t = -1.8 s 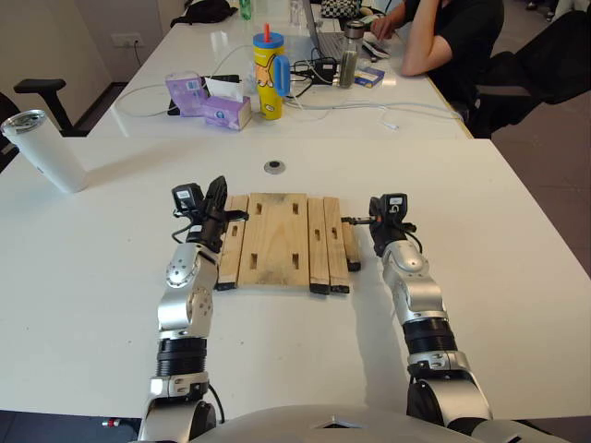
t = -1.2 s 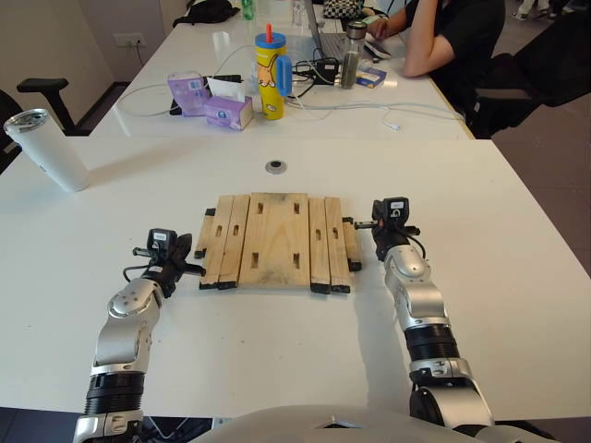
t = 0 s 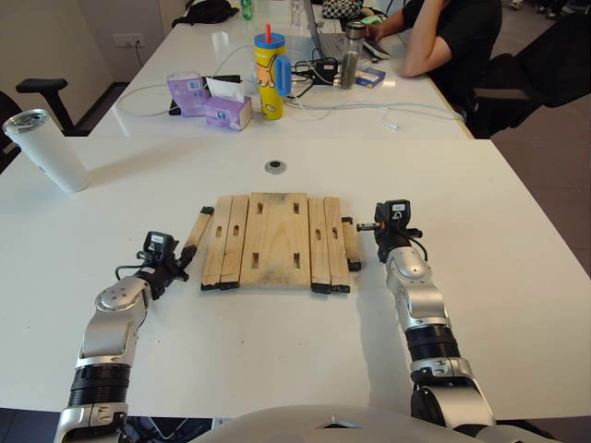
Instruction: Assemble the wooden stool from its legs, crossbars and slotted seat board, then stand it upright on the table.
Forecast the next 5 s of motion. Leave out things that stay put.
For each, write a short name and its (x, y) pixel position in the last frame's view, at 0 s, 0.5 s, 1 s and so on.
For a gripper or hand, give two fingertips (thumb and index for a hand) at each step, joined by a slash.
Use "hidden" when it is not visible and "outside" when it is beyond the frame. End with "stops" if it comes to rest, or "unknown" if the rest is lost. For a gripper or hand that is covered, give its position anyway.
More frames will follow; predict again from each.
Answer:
short wooden crossbar: (199, 231) (198, 231) (199, 231) (182, 175) (246, 176) (296, 177) (295, 179) (319, 197) (339, 210) (346, 205) (353, 201)
slotted wooden leg: (319, 243) (319, 243) (319, 243) (319, 243) (319, 243) (319, 243) (319, 243) (319, 243) (321, 242) (333, 236) (343, 231)
slotted wooden leg: (336, 243) (336, 243) (336, 243) (336, 243) (336, 243) (336, 243) (336, 243) (336, 243) (339, 242) (352, 238) (363, 234)
left gripper: (179, 242)/(196, 246) (179, 247)/(200, 249) (184, 245)/(197, 246) (167, 196)/(182, 197) (224, 197)/(238, 203) (269, 198)/(282, 208) (265, 197)/(281, 209) (226, 188)/(244, 195) (195, 180)/(215, 184) stops
right gripper: (378, 203)/(383, 202) (378, 203)/(383, 202) (378, 203)/(383, 202) (353, 172)/(359, 172) (319, 158)/(330, 159) (294, 147)/(308, 150) (299, 146)/(309, 150) (323, 168)/(332, 170) (342, 189)/(351, 189) (341, 204)/(354, 202) (345, 180)/(362, 177)
human hand on the left: (375, 37)/(367, 36) (375, 37)/(367, 36) (375, 39)/(367, 38) (375, 37)/(367, 36) (375, 37)/(367, 37) (379, 40)/(370, 39) (394, 50)/(386, 50) (392, 45)/(383, 43) (388, 39)/(379, 36) (378, 31)/(369, 26) (370, 25)/(360, 18)

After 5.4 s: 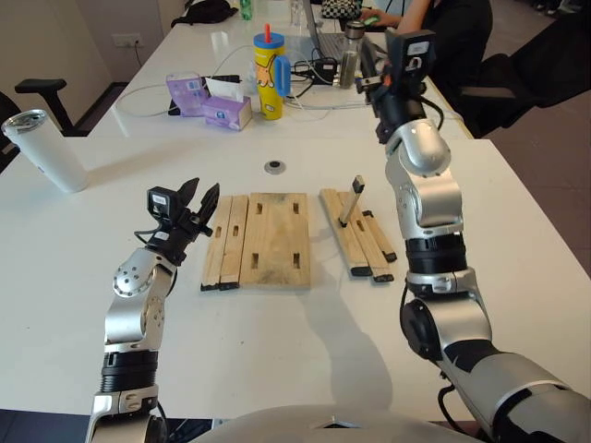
short wooden crossbar: (352, 201) (346, 204) (347, 202) (349, 202) (350, 202) (343, 191) (324, 162) (298, 137) (279, 147) (275, 162) (277, 167)
slotted wooden leg: (344, 231) (344, 232) (343, 231) (343, 230) (343, 230) (337, 218) (323, 188) (291, 163) (266, 172) (261, 184) (261, 186)
left gripper: (199, 177)/(219, 183) (205, 179)/(225, 184) (205, 183)/(225, 187) (207, 183)/(227, 188) (209, 184)/(228, 189) (219, 185)/(236, 188) (243, 187)/(252, 184) (244, 172)/(250, 163) (230, 148)/(236, 137) (224, 142)/(229, 132) (223, 147)/(228, 138)
right gripper: (363, 38)/(388, 30) (343, 111)/(363, 108) (393, 168)/(416, 166) (374, 199)/(396, 193) (355, 230)/(376, 221) (339, 239)/(360, 227) (329, 213)/(352, 201) (304, 195)/(328, 180) (286, 207)/(307, 187) (282, 221)/(301, 197) (281, 227)/(299, 197)

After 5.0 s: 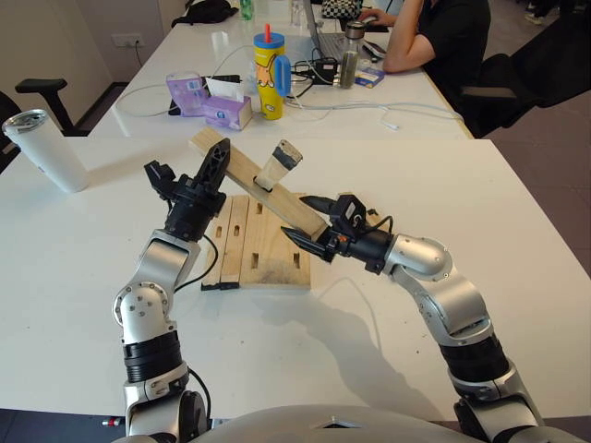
short wooden crossbar: (277, 167) (204, 132) (217, 155) (230, 177) (233, 185) (241, 184) (263, 188) (274, 199) stops
slotted wooden leg: (261, 186) (193, 159) (200, 174) (207, 190) (207, 193) (211, 188) (228, 186) (236, 189) stops
slotted wooden seat board: (276, 238) (276, 238) (278, 227) (280, 216) (282, 214) stops
left gripper: (223, 147)/(228, 138) (147, 130)/(145, 121) (161, 146)/(161, 137) (175, 162)/(178, 154) (177, 165)/(182, 158) (181, 158)/(191, 152) (200, 154)/(217, 148) (208, 160)/(228, 157) (183, 159)/(202, 156) (157, 159)/(175, 156) (172, 202)/(189, 204)
right gripper: (281, 227)/(299, 197) (287, 249)/(303, 218) (283, 253)/(297, 225) (278, 258)/(291, 233) (278, 258)/(291, 235) (279, 259)/(292, 236) (281, 261)/(293, 237) (276, 261)/(290, 234) (278, 258)/(292, 232) (279, 254)/(295, 230) (282, 250)/(298, 225)

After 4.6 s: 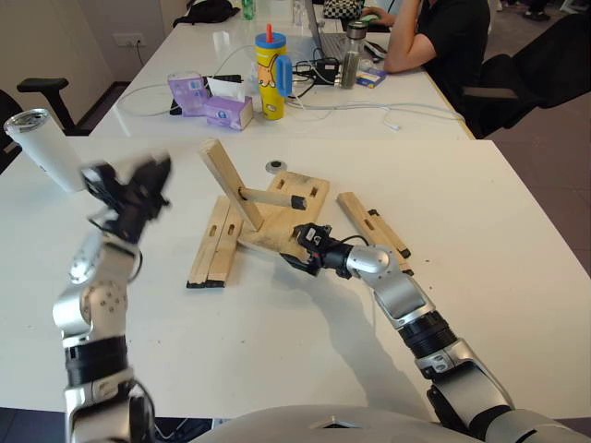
slotted wooden leg: (210, 240) (207, 238) (205, 236) (203, 235) (196, 211) (179, 151) (163, 91) (180, 60) (243, 74) (270, 88) (275, 88)
left gripper: (152, 159)/(170, 156) (177, 212)/(194, 215) (189, 243)/(207, 250) (186, 243)/(209, 251) (180, 225)/(207, 233) (162, 175)/(195, 182) (143, 126)/(182, 131) (155, 95)/(195, 106) (208, 97)/(243, 120) (231, 111)/(261, 136) (232, 115)/(261, 142)
right gripper: (280, 254)/(295, 230) (283, 249)/(299, 224) (284, 246)/(301, 221) (284, 246)/(301, 221) (285, 224)/(301, 202) (285, 171)/(302, 155) (286, 118)/(303, 108) (285, 58)/(302, 54) (287, 0)/(305, 2) (304, 0)/(320, 3) (303, 0)/(320, 5)

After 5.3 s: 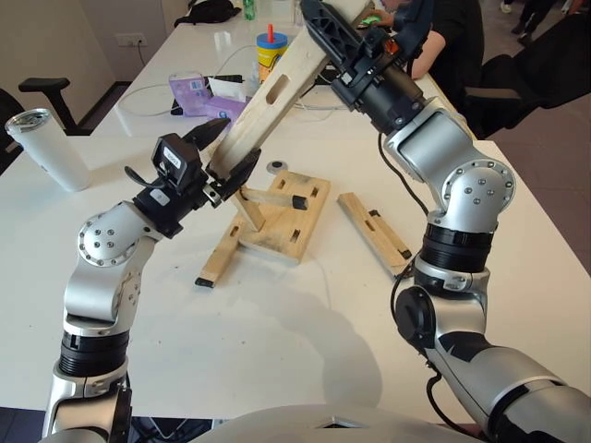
short wooden crossbar: (272, 198) (272, 198) (272, 198) (284, 200) (303, 202) (321, 205) (315, 204) (302, 204) (312, 201) (336, 192) (342, 189)
slotted wooden leg: (234, 188) (234, 188) (234, 188) (244, 192) (261, 197) (278, 203) (271, 203) (258, 201) (268, 200) (295, 197) (302, 195)
slotted wooden seat board: (286, 214) (286, 214) (286, 214) (292, 214) (301, 215) (310, 215) (307, 215) (300, 215) (305, 213) (315, 207) (318, 205)
slotted wooden leg: (280, 88) (336, 63) (347, 59) (350, 69) (360, 83) (370, 96) (393, 171) (380, 184) (372, 193) (387, 182) (389, 176)
left gripper: (230, 119)/(260, 149) (222, 190)/(244, 206) (230, 231)/(249, 241) (245, 234)/(264, 243) (260, 240)/(280, 249) (276, 246)/(295, 256) (241, 219)/(262, 225) (218, 209)/(240, 213) stops
right gripper: (303, 1)/(319, 9) (376, 0)/(392, 2) (387, 0)/(404, 2) (385, 9)/(402, 12) (389, 23)/(405, 28) (392, 37)/(408, 43) (408, 126)/(421, 129) (402, 142)/(415, 145) (392, 151)/(405, 155) (404, 138)/(418, 143) (405, 131)/(419, 136)

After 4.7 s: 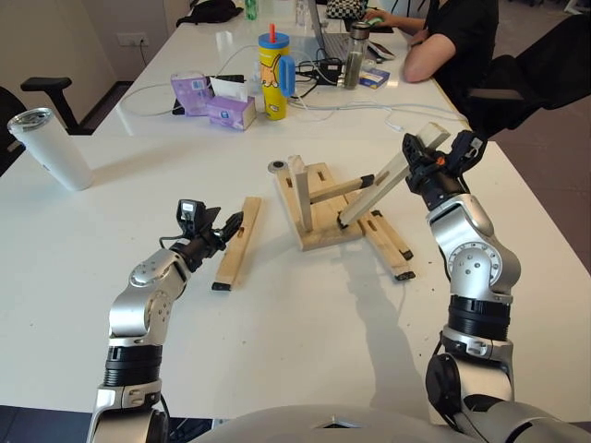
slotted wooden leg: (390, 178) (389, 174) (389, 170) (387, 170) (382, 171) (373, 172) stops
left gripper: (221, 208)/(243, 211) (222, 206)/(244, 211) (222, 205)/(245, 210) (223, 203)/(245, 208) (224, 202)/(246, 206) (225, 201)/(247, 206) (231, 179)/(254, 185) (255, 147)/(279, 160) (289, 154)/(309, 175) (287, 160)/(309, 177) (286, 158)/(309, 175)
right gripper: (406, 134)/(420, 138) (404, 130)/(418, 134) (402, 125)/(417, 130) (400, 126)/(414, 130) (392, 128)/(407, 132) (380, 129)/(395, 133) stops

